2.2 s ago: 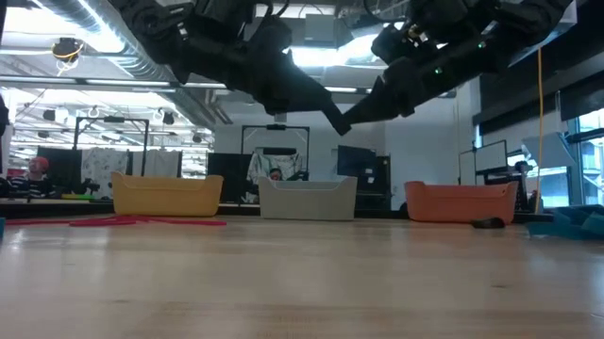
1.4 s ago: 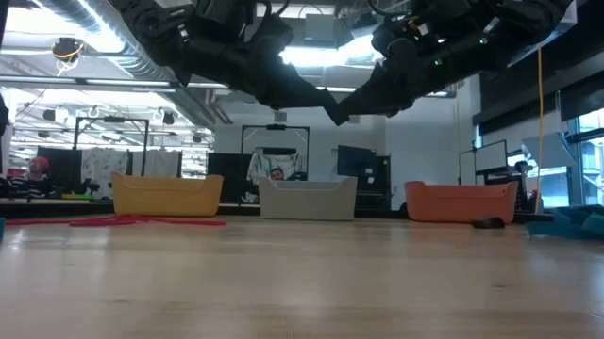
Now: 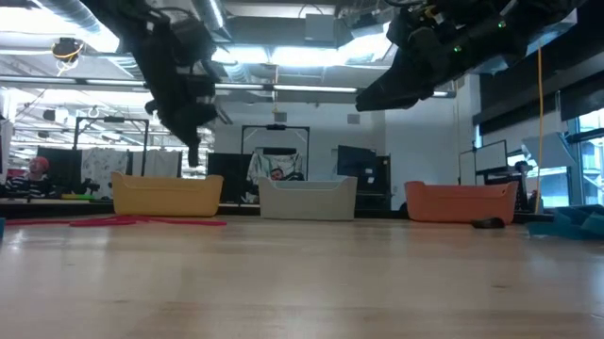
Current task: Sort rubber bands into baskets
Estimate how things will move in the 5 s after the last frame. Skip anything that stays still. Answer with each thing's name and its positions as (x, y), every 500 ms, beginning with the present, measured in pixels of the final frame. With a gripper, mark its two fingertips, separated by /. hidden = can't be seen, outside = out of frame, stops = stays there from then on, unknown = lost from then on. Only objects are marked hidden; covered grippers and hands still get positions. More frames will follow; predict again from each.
thin red rubber band: (174, 220) (174, 220) (174, 220) (174, 220) (174, 220) (175, 220) (176, 220) (177, 220) (221, 179) (265, 127) (302, 83)
robot's left gripper: (194, 149)/(196, 150) (189, 160)/(193, 164) (199, 161)/(203, 164) (204, 171)/(204, 172) (200, 199)/(197, 198) (195, 223)/(190, 225) (199, 221)/(196, 224) (196, 224)/(196, 224) (239, 157)/(239, 157) (286, 89)/(286, 89) (307, 49)/(307, 49)
robot's right gripper: (358, 102)/(358, 110) (358, 101)/(358, 109) (358, 102)/(358, 110) (358, 102)/(358, 110) (358, 102)/(358, 110) (359, 103)/(358, 111) (358, 103)/(358, 111) (358, 103)/(358, 111) (358, 103)/(358, 111) (337, 110)/(337, 119) (308, 97)/(307, 107)

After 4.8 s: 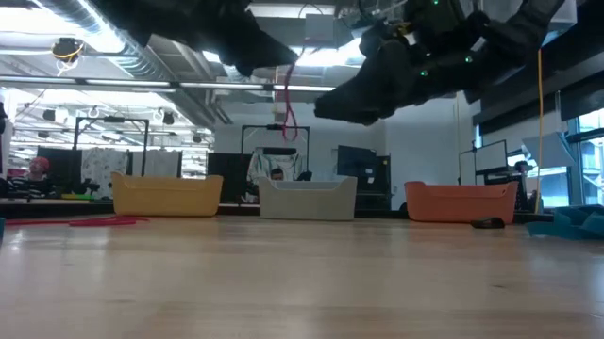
thin red rubber band: (292, 95) (308, 79) (310, 83) (343, 70) (407, 102) hidden hidden hidden hidden hidden hidden
robot's left gripper: (297, 57)/(297, 57) (318, 56)/(318, 56) (318, 57)/(318, 57) (297, 74)/(296, 69) (288, 87)/(288, 82) stops
robot's right gripper: (317, 104)/(316, 114) (305, 82)/(303, 96) (304, 89)/(304, 90) (332, 78)/(332, 78) (412, 98)/(412, 98) (438, 142)/(438, 142) (453, 182)/(454, 182) (451, 183)/(462, 180) (436, 160)/(445, 163) (491, 168)/(493, 175) (533, 191)/(540, 202)

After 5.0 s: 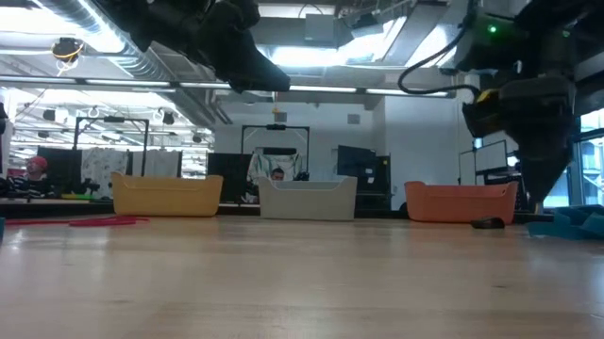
wide teal rubber band: (576, 220) (570, 219) (564, 218) (474, 172) (391, 122) (365, 111) (337, 143) (334, 166) (322, 182) hidden hidden
wide teal rubber band: (572, 228) (573, 227) (574, 226) (557, 225) (538, 229) stops
robot's right gripper: (533, 191)/(540, 202) (543, 224)/(549, 233) (526, 215)/(526, 216) (430, 127)/(430, 127) (383, 84)/(383, 84) (363, 89)/(363, 89) (332, 109)/(333, 109) (328, 143)/(328, 143) (329, 157)/(333, 157) (350, 133)/(357, 134) (417, 124)/(421, 130)

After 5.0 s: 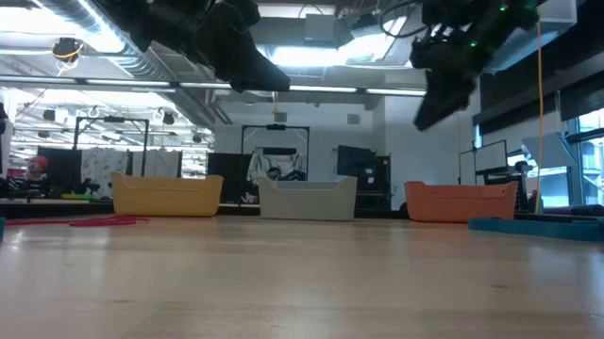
wide teal rubber band: (538, 229) (538, 229) (538, 229) (522, 221) (502, 211) (481, 202) (429, 176) (377, 150) (342, 145) (330, 171) (323, 186)
robot's right gripper: (417, 124)/(421, 130) (469, 161)/(474, 165) (487, 208)/(493, 209) (483, 230)/(488, 227) (478, 224)/(478, 223) (436, 179)/(436, 179) (377, 135)/(377, 135) (338, 87)/(338, 87) (325, 111)/(326, 111) (326, 133)/(332, 134) (338, 134)/(346, 135)

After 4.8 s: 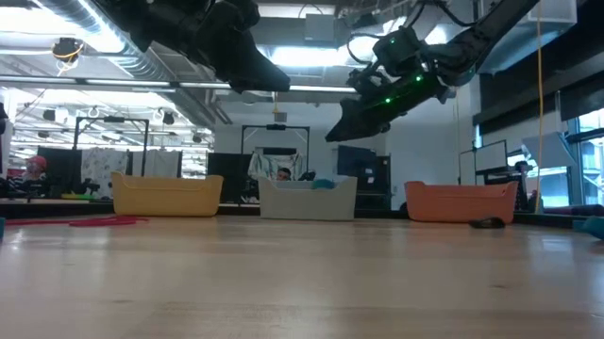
thin red rubber band: (109, 221) (109, 221) (109, 221) (109, 221) (109, 221) (120, 220) (131, 219) (175, 206) (242, 172) (279, 142) (277, 135)
robot's left gripper: (288, 88)/(288, 82) (288, 88)/(287, 83) (283, 88)/(280, 81) (155, 166)/(151, 161) (108, 206)/(111, 209) (118, 224)/(121, 226) (128, 225)/(128, 225) (205, 181)/(205, 181) (257, 120)/(257, 119) (277, 85)/(277, 84) (287, 56)/(287, 56)
robot's right gripper: (328, 138)/(337, 139) (358, 131)/(361, 136) (367, 173)/(361, 172) (356, 199)/(350, 195) (353, 198)/(347, 195) (353, 198)/(347, 195) (353, 198)/(347, 194) (333, 180)/(330, 178) (288, 118)/(291, 122) (282, 102)/(285, 108) (269, 88)/(274, 97)

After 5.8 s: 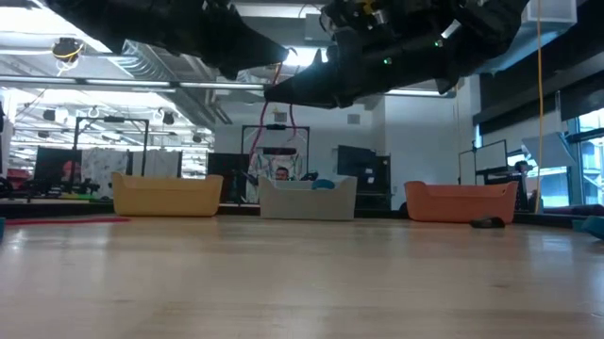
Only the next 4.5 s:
thin red rubber band: (275, 123) (292, 126) (362, 104) (400, 120) (419, 145) (437, 171) (440, 179) hidden hidden hidden
robot's left gripper: (288, 56)/(288, 55) (255, 119)/(253, 113) (214, 168)/(213, 165) (219, 168)/(218, 164) (220, 168)/(219, 164) (220, 168)/(219, 164) (220, 168)/(219, 164) (219, 169)/(218, 165) (176, 173)/(178, 173) (114, 200)/(120, 204)
robot's right gripper: (268, 97)/(268, 97) (283, 97)/(283, 97) (348, 84)/(349, 84) (395, 99)/(395, 99) (415, 132)/(415, 132) (427, 162)/(428, 161) (426, 173)/(432, 169) (441, 188)/(451, 182) (414, 141)/(424, 141) (404, 128)/(411, 130)

